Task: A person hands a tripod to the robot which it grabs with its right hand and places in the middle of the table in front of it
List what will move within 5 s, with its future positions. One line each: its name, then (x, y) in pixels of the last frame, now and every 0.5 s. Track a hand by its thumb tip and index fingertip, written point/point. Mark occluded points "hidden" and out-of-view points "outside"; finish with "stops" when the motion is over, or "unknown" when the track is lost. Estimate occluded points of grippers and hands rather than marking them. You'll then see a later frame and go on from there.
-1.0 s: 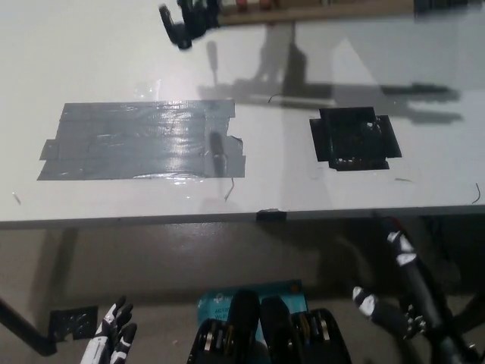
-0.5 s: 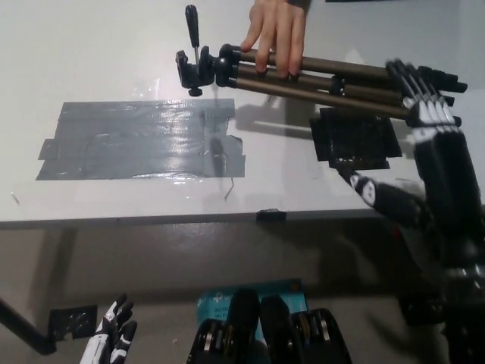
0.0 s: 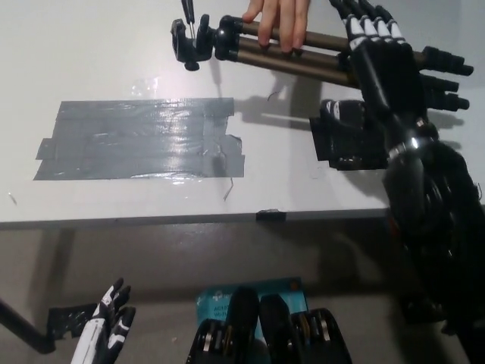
folded bronze and black tripod: (322, 58) (326, 52) (327, 54) (327, 59) (333, 98) (344, 126) (341, 128) (341, 131) (343, 132) (344, 132) (339, 132)
left robot hand: (132, 308)/(121, 279) (136, 297)/(125, 266) (138, 293)/(127, 264) (140, 291)/(129, 261) (143, 284)/(132, 254) (140, 283)/(132, 254) (139, 284)/(132, 255) (140, 282)/(132, 254) (141, 277)/(133, 248) (142, 269)/(134, 241) (147, 259)/(139, 231)
right robot hand: (326, 105)/(333, 1) (324, 86)/(325, 2) (334, 77)/(335, 25) (333, 82)/(333, 20) (336, 119)/(334, 67) (333, 145)/(339, 90) (324, 152)/(336, 83) (321, 148)/(348, 69) (333, 112)/(370, 40) (376, 152)/(414, 73) (338, 269)/(377, 174)
human hand: (288, 55)/(298, 48) (288, 52)/(298, 40) (286, 67)/(307, 48) (283, 64)/(302, 50) outside outside outside outside outside outside outside

